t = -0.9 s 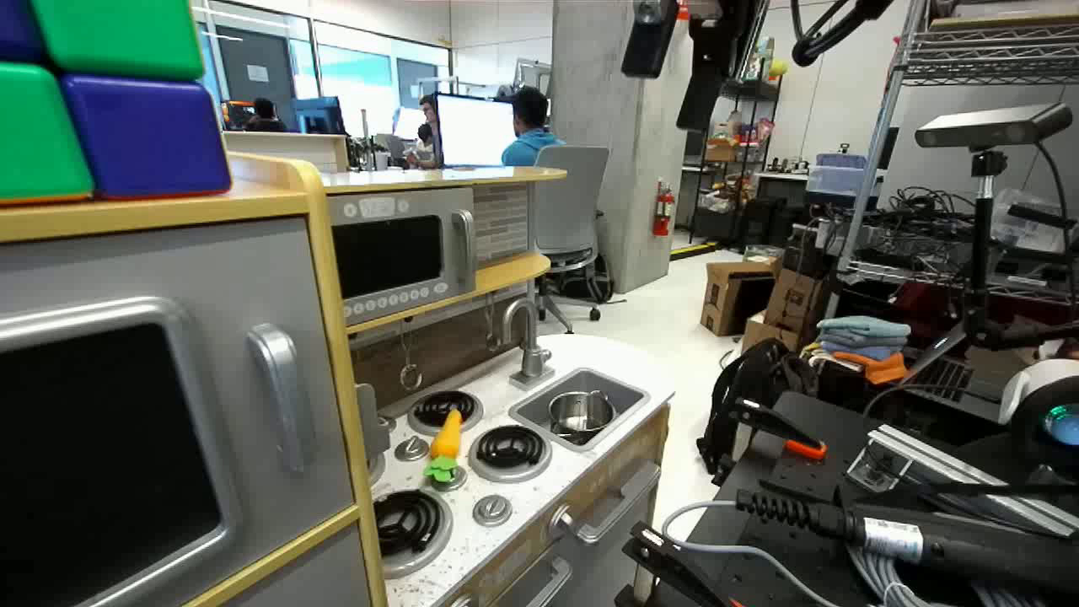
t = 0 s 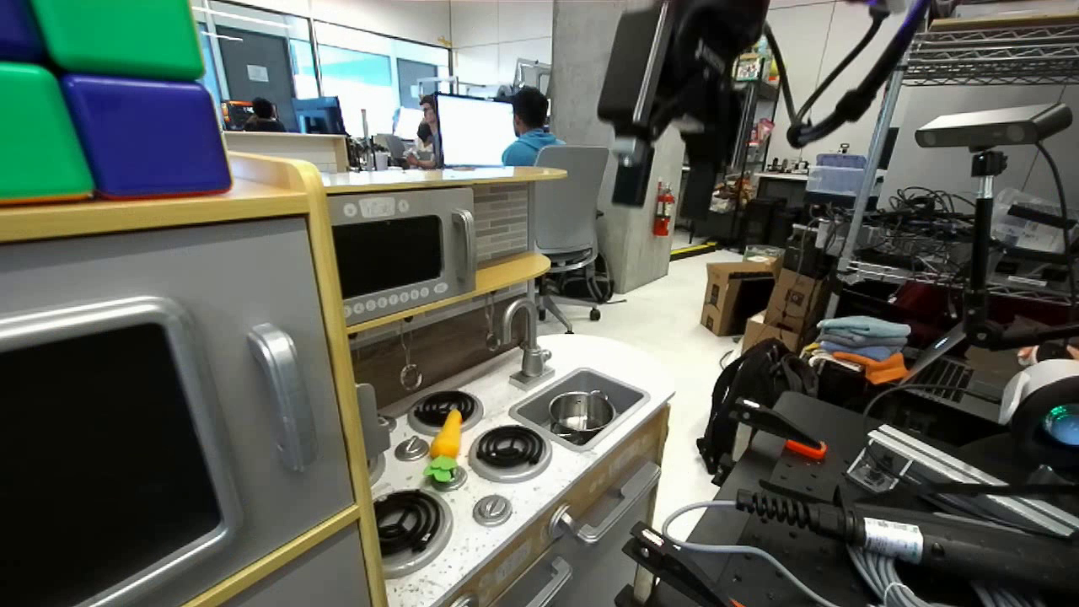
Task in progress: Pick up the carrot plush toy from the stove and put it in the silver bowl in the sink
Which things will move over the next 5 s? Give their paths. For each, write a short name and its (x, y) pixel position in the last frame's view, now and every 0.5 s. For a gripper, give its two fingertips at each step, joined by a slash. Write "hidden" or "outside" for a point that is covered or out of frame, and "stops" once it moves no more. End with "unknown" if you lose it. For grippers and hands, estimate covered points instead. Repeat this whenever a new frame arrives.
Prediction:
gripper: (691, 216)/(632, 204) (675, 335)/(610, 355) (652, 346)/(587, 361) (653, 349)/(588, 363) (621, 380)/(559, 388) (573, 392)/(517, 391) (573, 393)/(517, 393) (519, 390)/(463, 385) (487, 418)/(432, 413) (484, 434)/(431, 432) (478, 442)/(433, 441)

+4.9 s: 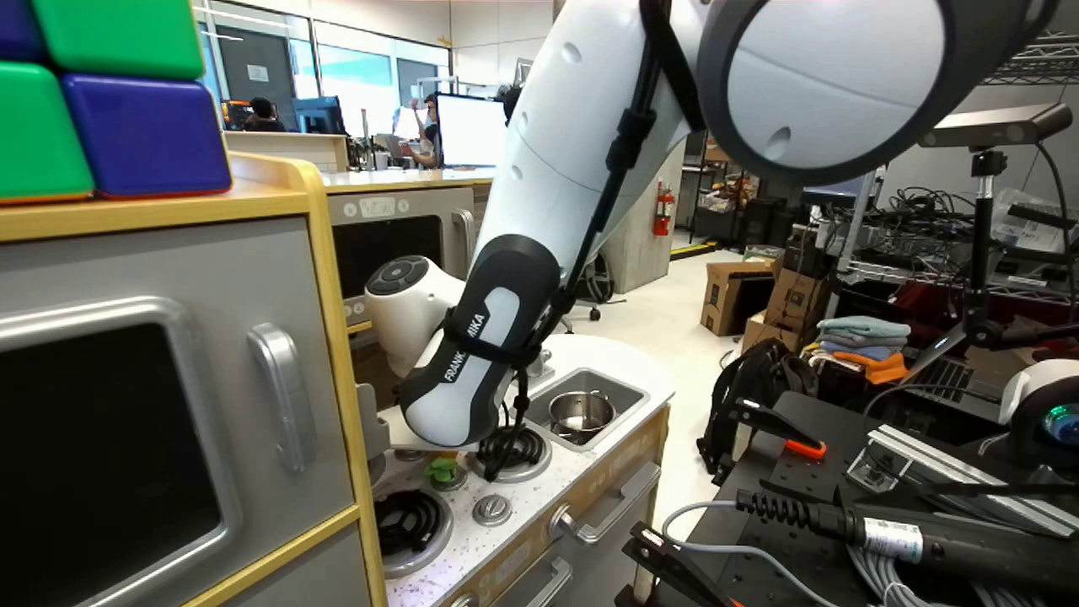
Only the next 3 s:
orange carrot plush toy: (445, 445) (456, 448) (490, 425) (525, 402) (546, 406) (568, 410) (583, 413)
gripper: (482, 439)/(430, 438) (474, 444)/(450, 444) (478, 431)/(471, 431) (543, 394)/(537, 393) (598, 389)/(591, 388) (610, 387)/(581, 383) (613, 352)/(568, 344)

